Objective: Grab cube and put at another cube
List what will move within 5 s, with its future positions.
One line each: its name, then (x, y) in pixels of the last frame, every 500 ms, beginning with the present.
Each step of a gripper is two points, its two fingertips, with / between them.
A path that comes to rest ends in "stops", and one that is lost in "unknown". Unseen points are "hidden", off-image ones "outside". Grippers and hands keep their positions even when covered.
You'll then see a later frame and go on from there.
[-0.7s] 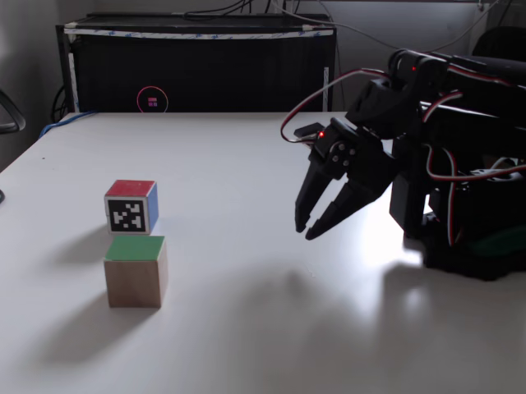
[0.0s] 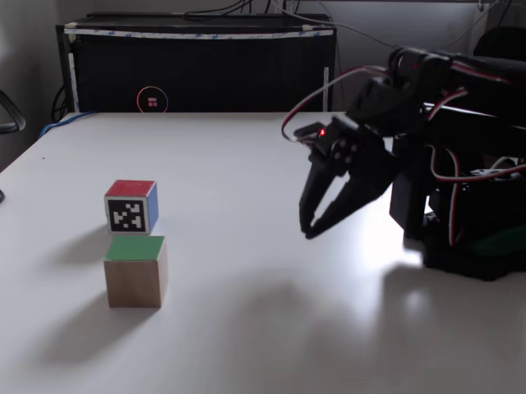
green-topped wooden cube: (136, 272) (136, 272) (136, 272) (136, 272) (136, 272) (136, 272) (136, 271) (130, 243) (131, 175) (140, 139) (136, 154)
gripper: (308, 238)/(308, 237) (258, 221)/(226, 204) (236, 237)/(188, 221) (215, 238)/(151, 222) (191, 242)/(113, 224) (172, 268)/(97, 257) (168, 287)/(97, 279) (154, 286)/(109, 279) (151, 171)/(113, 156) (156, 153)/(123, 138) (154, 171)/(120, 158)

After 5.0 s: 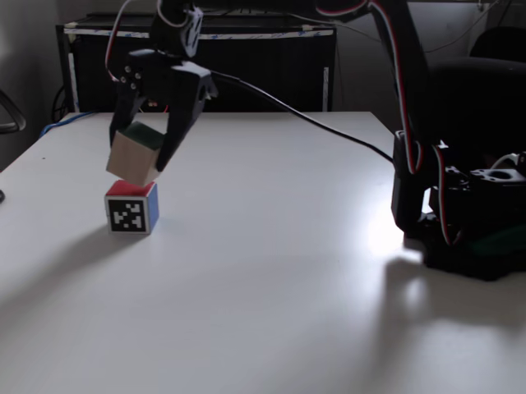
green-topped wooden cube: (136, 154) (131, 160) (127, 167) (121, 168) stops
gripper: (154, 171)/(120, 158) (149, 180)/(116, 168) (150, 184)/(106, 170) (142, 178)/(92, 160) (161, 159)/(95, 140) (237, 170)/(158, 141) (261, 222)/(213, 192) (276, 229)/(259, 214) (309, 240)/(309, 240) (306, 232)/(306, 232) (306, 231)/(306, 231)

